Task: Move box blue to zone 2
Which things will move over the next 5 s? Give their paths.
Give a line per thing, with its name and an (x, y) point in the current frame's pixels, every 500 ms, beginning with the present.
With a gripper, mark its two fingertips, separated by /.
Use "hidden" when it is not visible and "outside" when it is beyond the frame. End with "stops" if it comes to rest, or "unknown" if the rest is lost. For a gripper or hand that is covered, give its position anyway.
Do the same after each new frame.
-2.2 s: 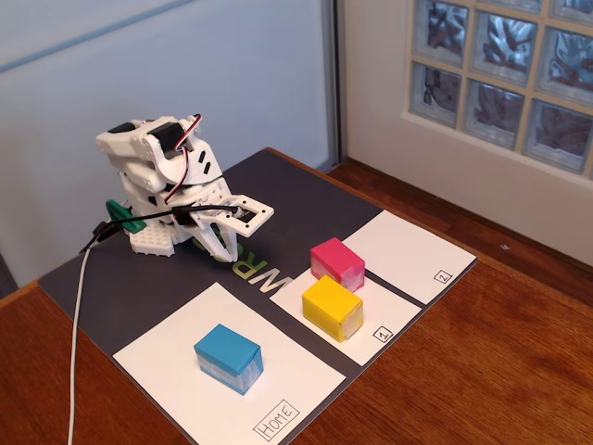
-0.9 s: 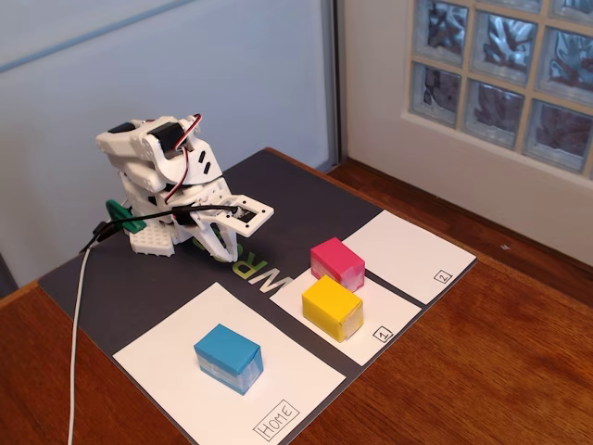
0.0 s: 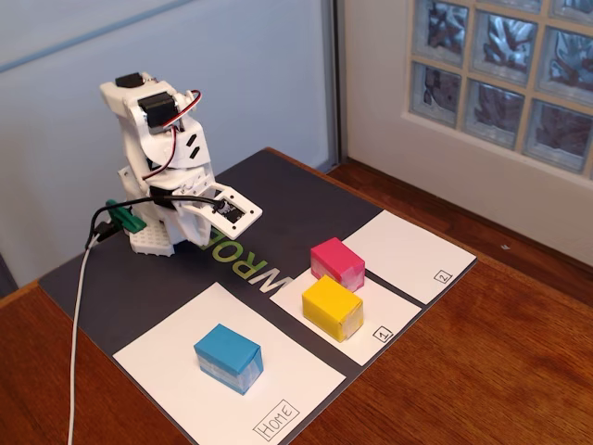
blue box: (229, 359) (229, 359) (229, 359) (229, 359) (229, 359) (229, 359) (229, 359) (229, 359) (220, 344) (197, 307) (255, 241)
gripper: (204, 245)/(204, 245) (188, 265)/(188, 265) (204, 305)/(204, 305) (221, 325)/(221, 325) (229, 325)/(194, 364) (239, 322)/(206, 361) (242, 337)/(210, 376) (235, 348)/(212, 375) (231, 341)/(214, 362) (203, 292)/(180, 310) (255, 236)/(233, 251)

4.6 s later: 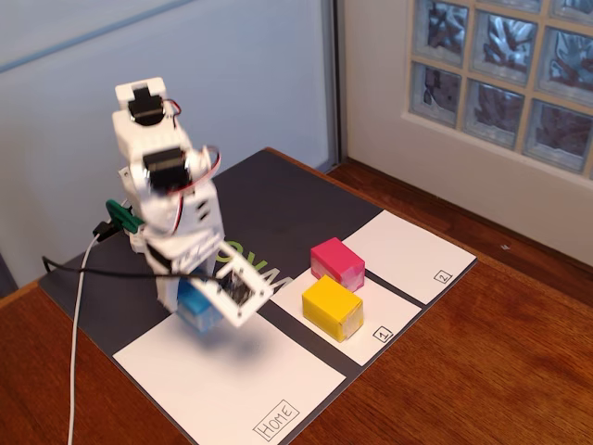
blue box: (193, 299) (270, 226) (312, 180) (335, 178) (356, 193) (375, 207) (388, 224) (402, 231) (413, 235) (416, 239) (411, 241)
gripper: (203, 285)/(180, 303) (272, 219)/(252, 234) (315, 169)/(304, 184) (333, 173)/(322, 188) (364, 187)/(352, 203) (378, 200)/(367, 216) (396, 218)/(384, 234) (407, 220)/(398, 237) (424, 228)/(414, 246) (418, 232)/(408, 250) (402, 241)/(392, 258)

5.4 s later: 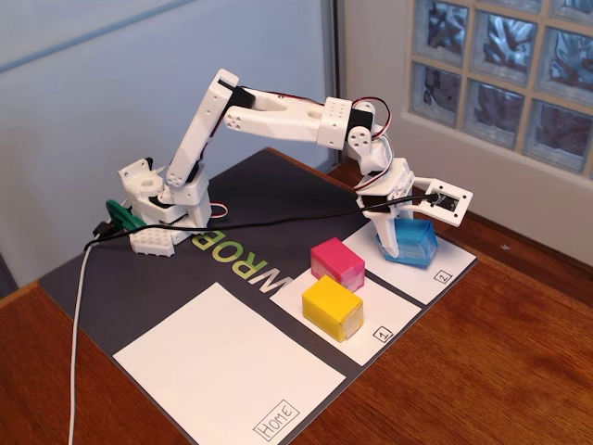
blue box: (408, 242) (405, 246) (397, 252) stops
gripper: (404, 242)/(393, 259) (400, 243)/(383, 268) (397, 238)/(377, 270) (402, 224)/(382, 257) (395, 202)/(375, 235) (360, 193)/(351, 206) (316, 203)/(316, 203) (248, 238)/(248, 238) (222, 260)/(222, 260) (220, 273)/(220, 273) (224, 265)/(224, 265)

